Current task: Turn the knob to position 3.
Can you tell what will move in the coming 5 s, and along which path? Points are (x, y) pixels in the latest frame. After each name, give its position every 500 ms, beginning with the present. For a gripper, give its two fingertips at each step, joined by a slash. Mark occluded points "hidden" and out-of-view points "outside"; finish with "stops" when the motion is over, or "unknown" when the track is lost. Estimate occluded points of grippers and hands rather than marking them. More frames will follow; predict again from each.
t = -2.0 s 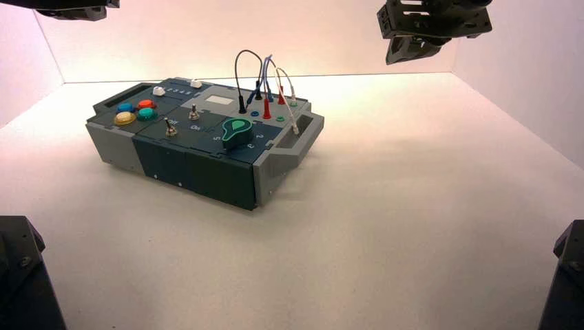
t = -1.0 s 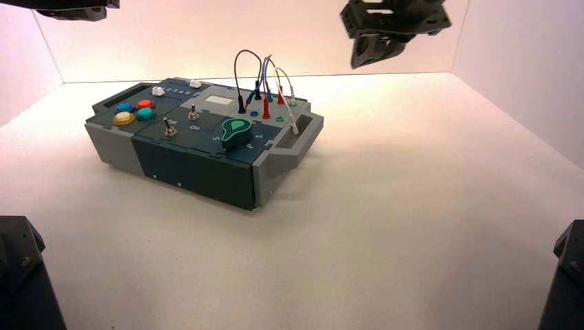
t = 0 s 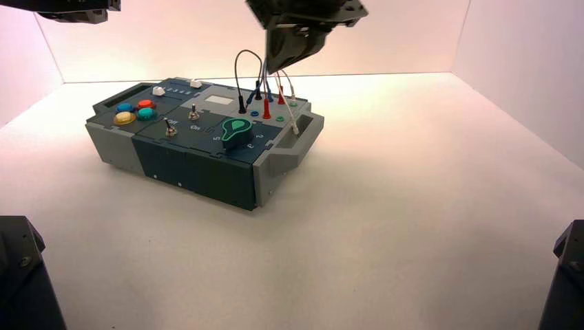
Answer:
robot's right gripper: (271, 66)/(271, 66) (231, 96)/(231, 96) (207, 112)/(207, 112) (208, 119)/(208, 119) (211, 127)/(211, 127) (212, 131)/(212, 131) (214, 138)/(215, 138) (215, 138)/(216, 138) (220, 143)/(220, 143) stops

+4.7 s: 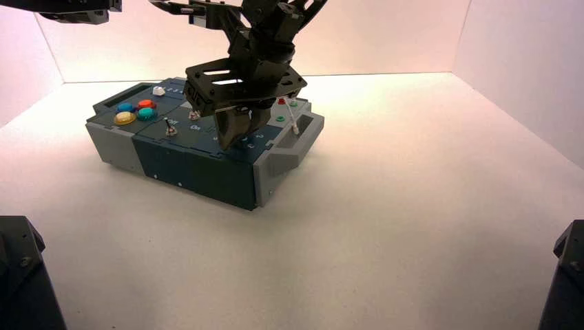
robot's right gripper: (222, 145)/(222, 145) (226, 147)/(226, 147) (226, 147)/(226, 146) (230, 145)/(230, 145) (233, 141)/(233, 141) (233, 142)/(233, 142) (234, 143)/(234, 143) (236, 144)/(236, 144) (238, 143)/(238, 143) (230, 137)/(230, 137) (219, 102)/(219, 102)

